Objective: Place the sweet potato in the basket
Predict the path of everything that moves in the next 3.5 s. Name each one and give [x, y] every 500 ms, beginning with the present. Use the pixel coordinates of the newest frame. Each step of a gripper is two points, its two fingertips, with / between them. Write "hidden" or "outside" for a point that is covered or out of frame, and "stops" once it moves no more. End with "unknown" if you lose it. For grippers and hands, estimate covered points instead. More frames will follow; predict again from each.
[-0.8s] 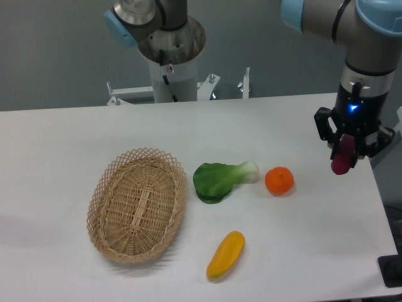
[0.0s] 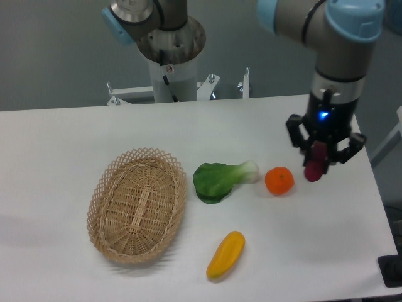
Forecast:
purple sweet potato: [316, 161] [249, 193] [175, 208] [155, 208] [139, 208] stops
gripper: [325, 169]/[309, 164] [256, 200]/[242, 196] [185, 210]/[172, 207] [151, 221]/[140, 217] [140, 217]/[130, 212] [153, 221]/[127, 208] [183, 236]/[149, 226] [281, 224]/[235, 223]

